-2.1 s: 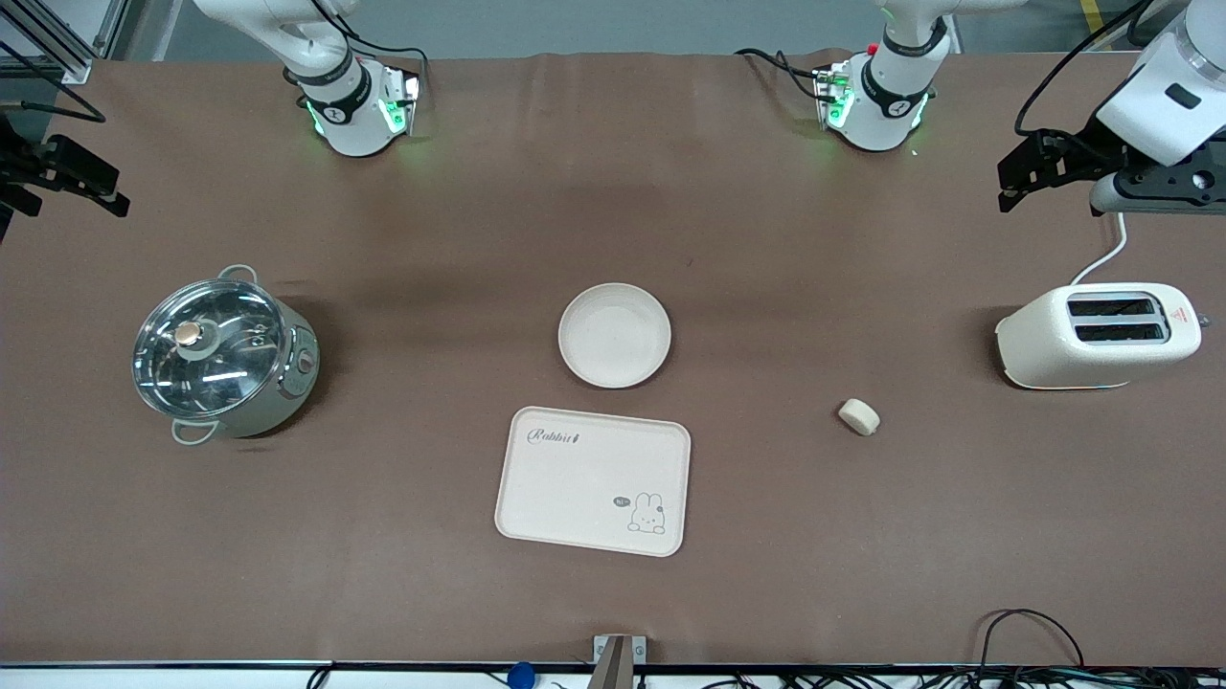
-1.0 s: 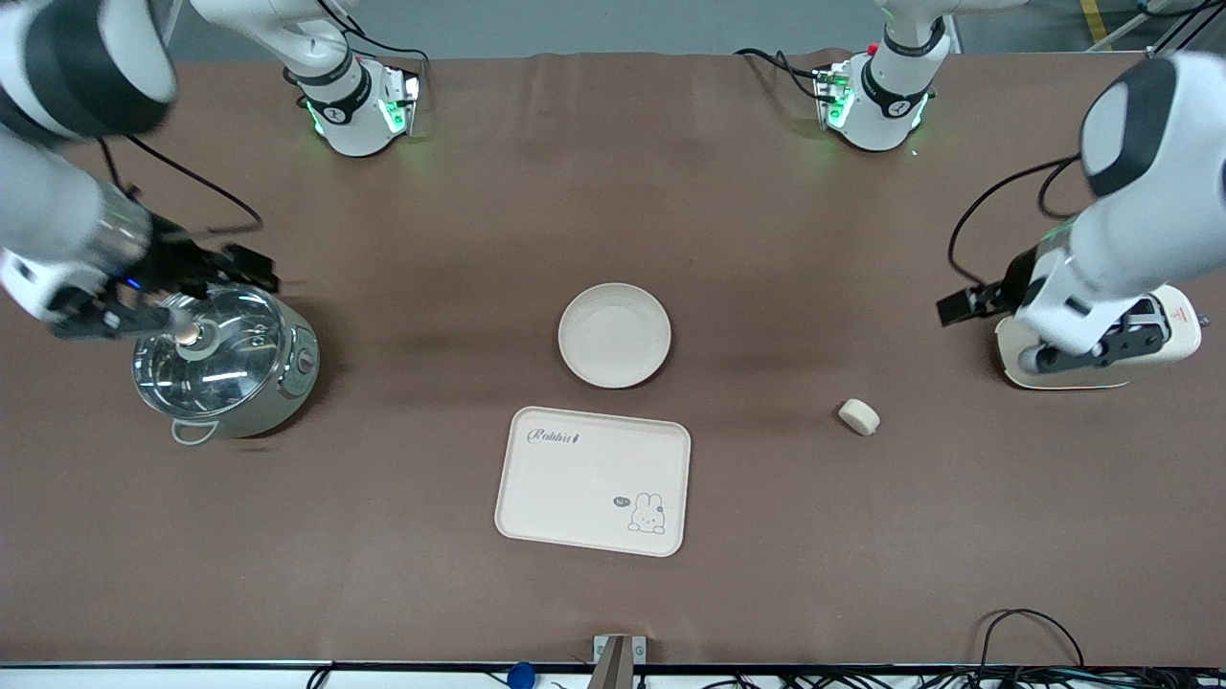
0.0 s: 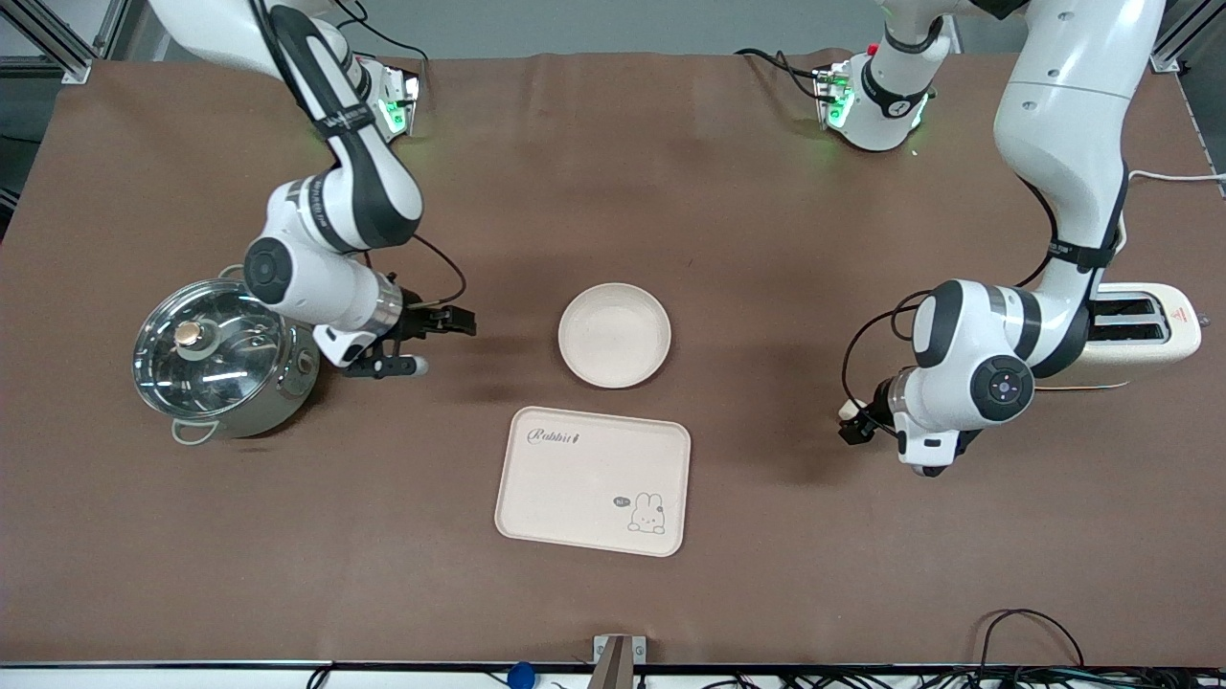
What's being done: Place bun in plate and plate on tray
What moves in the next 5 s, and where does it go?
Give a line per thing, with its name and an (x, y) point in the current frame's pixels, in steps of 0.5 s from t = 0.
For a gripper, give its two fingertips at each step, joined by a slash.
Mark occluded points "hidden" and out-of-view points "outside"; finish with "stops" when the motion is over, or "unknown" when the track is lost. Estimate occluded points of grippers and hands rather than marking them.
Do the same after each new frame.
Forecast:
small white bun: (858, 415) (859, 414) (813, 406) hidden hidden (607, 335) (607, 335) (612, 337) (604, 373) (586, 434) (576, 456)
round cream plate: (615, 335) (615, 335) (615, 335) (615, 335) (615, 335) (615, 335) (615, 335) (620, 338) (614, 376) (595, 437) (586, 461)
robot's left gripper: (846, 425)/(881, 390) (848, 428)/(873, 402) (829, 421)/(840, 408) (706, 382)/(716, 368) (618, 349)/(630, 335) (605, 355)/(629, 325) (682, 402)/(717, 360) (859, 384)/(915, 349) (990, 291)/(1070, 274) (1042, 241)/(1128, 236) (1025, 238)/(1109, 236)
robot's right gripper: (425, 333)/(471, 330) (482, 326)/(524, 329) (518, 323)/(560, 327) (534, 317)/(575, 321) (543, 321)/(580, 324) (547, 322)/(580, 325) (565, 325)/(566, 325) (567, 327)/(569, 327) (564, 366)/(565, 366) (545, 422)/(546, 422) (532, 446)/(534, 446)

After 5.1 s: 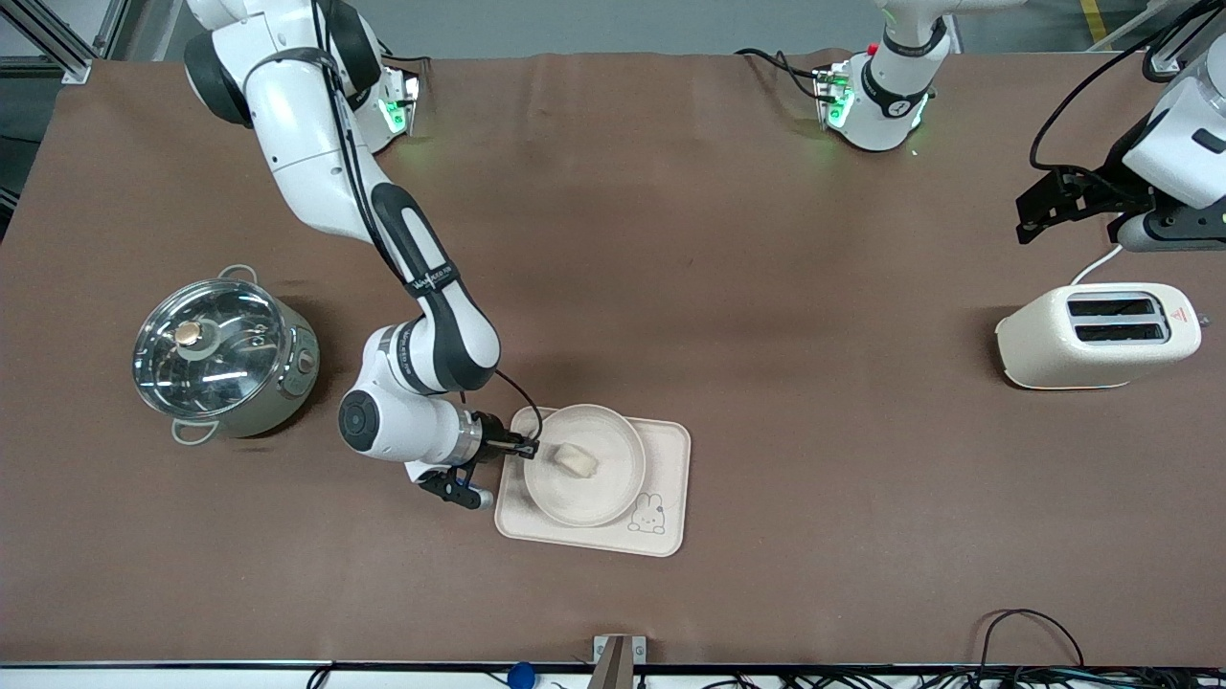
robot's right gripper: (533, 446)/(535, 446) (535, 450)/(536, 450) (533, 453)/(534, 454) (532, 458)/(534, 458) (524, 452)/(547, 460) (505, 448)/(545, 463) (452, 447)/(491, 466) (240, 392)/(282, 400) (77, 267)/(146, 273) (18, 207)/(101, 213) (34, 209)/(116, 214)

